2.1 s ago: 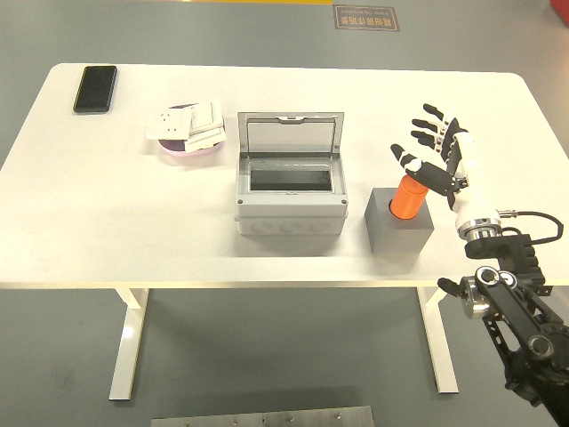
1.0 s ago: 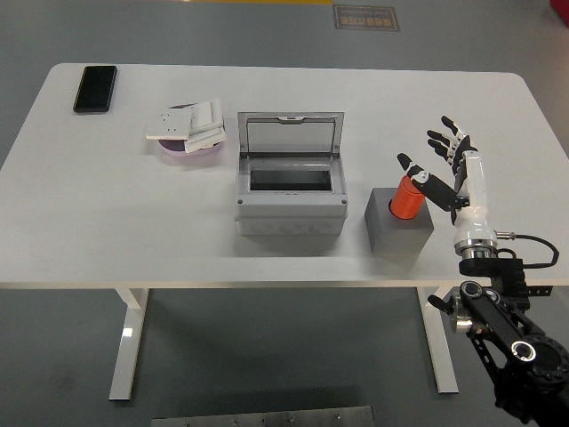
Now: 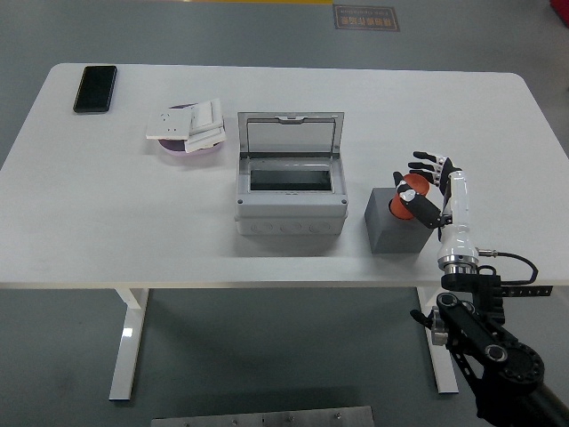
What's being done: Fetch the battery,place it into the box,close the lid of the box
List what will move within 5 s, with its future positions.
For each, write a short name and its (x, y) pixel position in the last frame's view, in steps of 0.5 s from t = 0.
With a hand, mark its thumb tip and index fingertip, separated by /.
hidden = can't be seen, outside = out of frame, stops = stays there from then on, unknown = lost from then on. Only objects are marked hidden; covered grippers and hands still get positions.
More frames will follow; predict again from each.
black and white robot hand: (396, 173)/(414, 154) (390, 174)/(413, 146) (385, 180)/(415, 146) (383, 183)/(413, 149) (385, 184)/(412, 154) (387, 184)/(409, 158) (390, 185)/(408, 159) (396, 182)/(405, 162) (398, 183)/(398, 173) (398, 182)/(396, 175) (398, 175)/(396, 168)
human hand on the right: outside outside outside outside outside (499, 4)/(502, 11) (502, 12)/(507, 18) (329, 4)/(331, 12) (298, 20)/(302, 27) (279, 73)/(289, 87) (281, 84)/(301, 109)

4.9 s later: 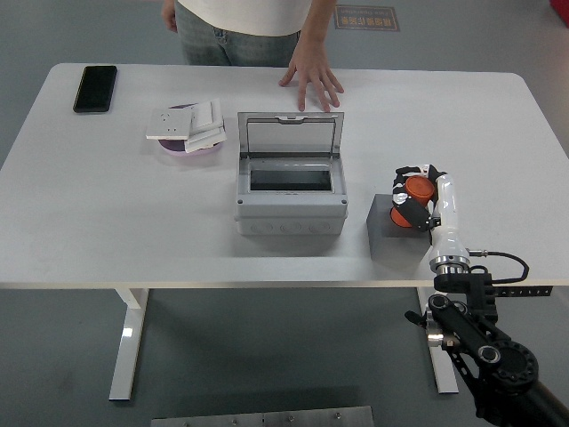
orange cylindrical battery: (413, 201) (412, 188) (400, 161) (375, 146) (340, 149) (311, 161) (302, 163) (304, 161) (305, 159) (304, 159) (300, 162)
black and white robot hand: (398, 178)/(397, 171) (396, 163)/(394, 157) (378, 142)/(375, 136) (348, 134)/(342, 129) (313, 145)/(307, 139) (285, 161)/(280, 151) (276, 163)/(270, 155) (278, 161)/(272, 154) (279, 159)/(273, 151) (278, 159)/(272, 152) (275, 162)/(269, 154)
human hand on the left: (174, 28)/(172, 30) (171, 39)/(166, 41) (169, 43)/(164, 44) (169, 42)/(163, 43) (169, 39)/(164, 41) (175, 25)/(169, 25) stops
human hand on the right: (281, 84)/(301, 109) (281, 84)/(301, 109) (281, 84)/(301, 109) (279, 86)/(297, 108) (273, 92)/(284, 105) (272, 125)/(261, 147) (272, 125)/(260, 148) (273, 129)/(261, 152) stops

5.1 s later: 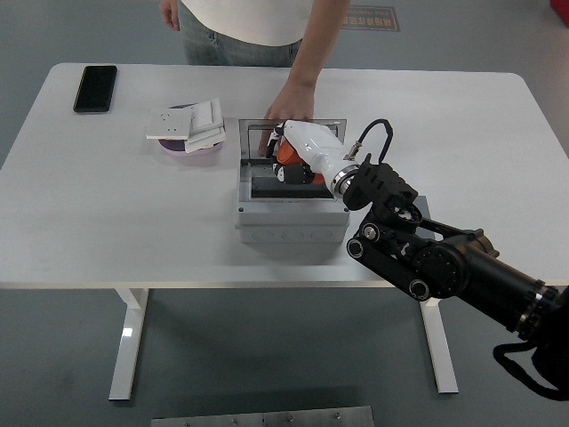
orange cylindrical battery: (300, 163) (305, 174) (313, 187) (313, 187) (313, 187) (303, 186) (289, 189) (291, 193) (294, 194) (292, 193) (288, 191)
black and white robot hand: (274, 163)/(269, 155) (272, 166)/(264, 149) (265, 165)/(259, 143) (265, 148)/(260, 123) (276, 114)/(273, 87) (276, 98)/(281, 75) (265, 85)/(282, 76) (263, 78)/(280, 83) (266, 92)/(281, 98) (263, 105)/(280, 108) (259, 117)/(278, 115)
human hand on the left: (176, 27)/(170, 27) (176, 27)/(170, 27) (175, 27)/(169, 27) (177, 25)/(171, 25) (180, 18)/(174, 16) (187, 12)/(180, 10) (187, 17)/(180, 15) (179, 27)/(172, 26) (173, 28)/(167, 28) stops
human hand on the right: (273, 130)/(261, 154) (273, 130)/(261, 154) (273, 130)/(261, 154) (288, 135)/(278, 158) (362, 158)/(361, 177) (321, 186)/(340, 204) (304, 166)/(317, 177) (278, 128)/(286, 142) (271, 133)/(276, 153) stops

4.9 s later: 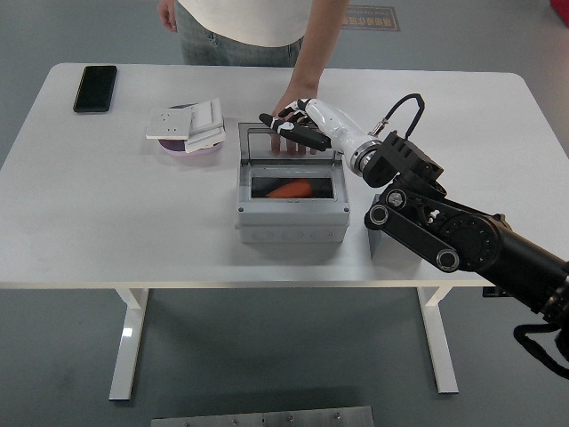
transparent hinged lid: (292, 143) (292, 146) (292, 150) (292, 151) (292, 156) (292, 167) (293, 183) stops
black and white robot hand: (260, 117)/(279, 116) (253, 118)/(274, 115) (263, 114)/(282, 118) (263, 127)/(285, 127) (262, 137)/(287, 137) (263, 147)/(290, 146) (288, 134)/(315, 134) (349, 89)/(374, 94) (442, 29)/(448, 43) (546, 11)/(516, 29) (567, 12)/(530, 29)
human hand on the left: (173, 28)/(167, 28) (174, 28)/(168, 28) (174, 28)/(168, 28) (174, 28)/(168, 28) (173, 29)/(167, 29) (173, 29)/(167, 29) (172, 30)/(165, 30) (167, 32)/(159, 32) (215, 47)/(204, 59) outside outside
human hand on the right: (271, 133)/(276, 153) (269, 132)/(276, 153) (268, 132)/(276, 153) (268, 132)/(275, 153) (266, 132)/(274, 149) (266, 134)/(273, 150) (270, 132)/(278, 147) (276, 126)/(290, 135) (325, 114)/(350, 130) (396, 37)/(408, 55) outside

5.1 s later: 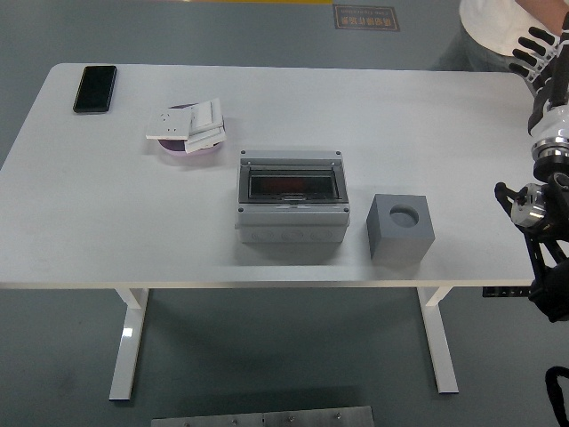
black and white robot hand: (567, 13)/(531, 30) (554, 21)/(515, 39) (546, 22)/(508, 39) (545, 22)/(507, 39) (536, 27)/(497, 43) (513, 36)/(478, 50) (483, 44)/(465, 53) (459, 60)/(460, 56) (455, 64)/(460, 57) (458, 61)/(464, 55) (463, 57)/(469, 51)

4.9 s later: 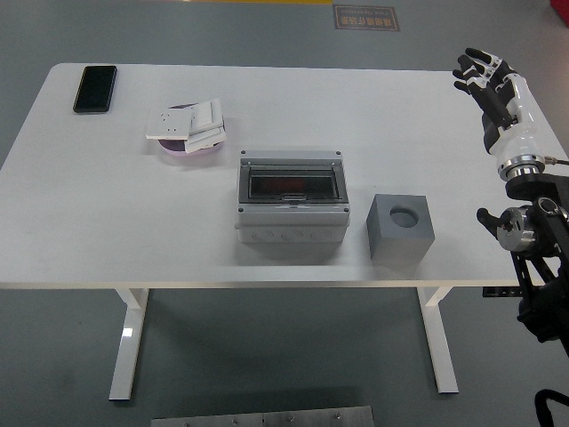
black and white robot hand: (461, 57)/(467, 51) (470, 59)/(477, 51) (471, 59)/(479, 51) (468, 62)/(475, 54) (468, 64)/(475, 56) (465, 65)/(472, 57) (458, 64)/(465, 56) stops

